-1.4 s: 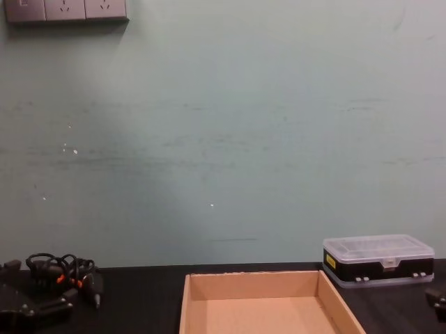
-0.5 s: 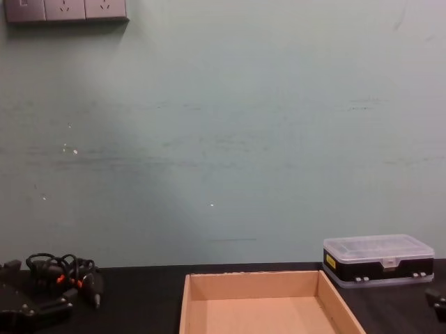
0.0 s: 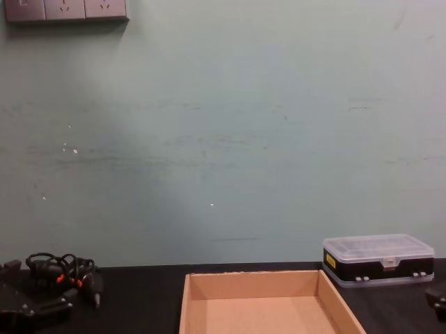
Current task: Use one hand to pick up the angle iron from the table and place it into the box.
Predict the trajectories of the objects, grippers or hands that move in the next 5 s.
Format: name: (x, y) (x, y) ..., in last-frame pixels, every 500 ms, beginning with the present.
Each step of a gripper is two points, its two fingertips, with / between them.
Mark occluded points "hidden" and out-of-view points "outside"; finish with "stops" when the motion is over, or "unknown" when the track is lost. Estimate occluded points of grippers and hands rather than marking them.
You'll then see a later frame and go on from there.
robot's right gripper: (432, 298)/outside (433, 288)/outside (445, 253)/outside (443, 318)/outside outside outside outside outside outside outside (376, 278)/(384, 256)

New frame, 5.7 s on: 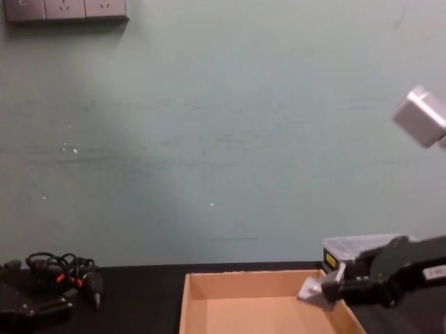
silver angle iron bracket: (323, 289) (319, 315) (312, 323) (307, 331) stops
robot's right gripper: (328, 291)/(339, 273) (325, 317)/(335, 299) (317, 324)/(329, 303) (321, 314)/(345, 276) (339, 293)/(365, 251) outside/(360, 294) outside outside outside outside outside

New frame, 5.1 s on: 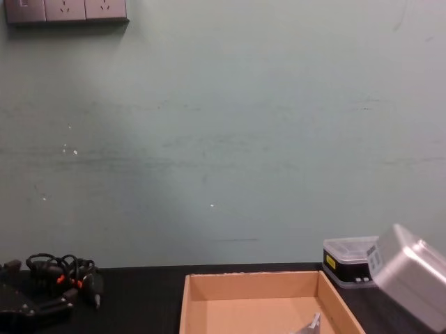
silver angle iron bracket: hidden hidden hidden (328, 246) (309, 260) (300, 281) (303, 307) (304, 313) stops
robot's right gripper: outside outside (351, 264)/(363, 245) (331, 247)/(344, 233) (310, 261)/(324, 248) (299, 282)/(311, 269) (298, 297)/(315, 276) (300, 278)/(328, 248) (293, 277)/(321, 239) outside/(288, 281) outside

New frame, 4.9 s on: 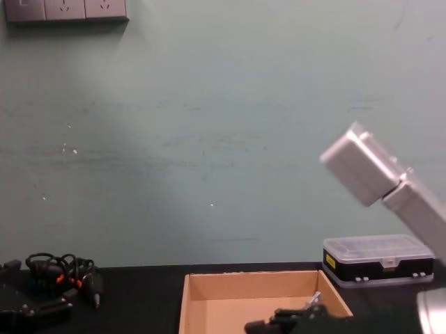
silver angle iron bracket: hidden hidden hidden hidden hidden hidden (226, 333) (279, 281) (281, 266) (267, 273) (258, 287)
robot's right gripper: outside outside outside outside outside outside outside (300, 278)/(303, 275) (294, 267)/(297, 263) (279, 273)/(281, 270) (267, 287)/(270, 284)

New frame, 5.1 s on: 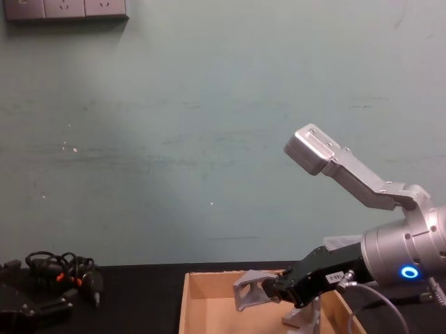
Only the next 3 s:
silver angle iron bracket: (256, 289) (256, 302) (266, 320) (269, 324) stops
robot's right gripper: (267, 289)/(270, 286) (267, 301)/(269, 298) (266, 311)/(270, 305) (260, 316)/(276, 293) (266, 274)/(298, 240) (322, 256)/(362, 223) (366, 265)/(412, 233)

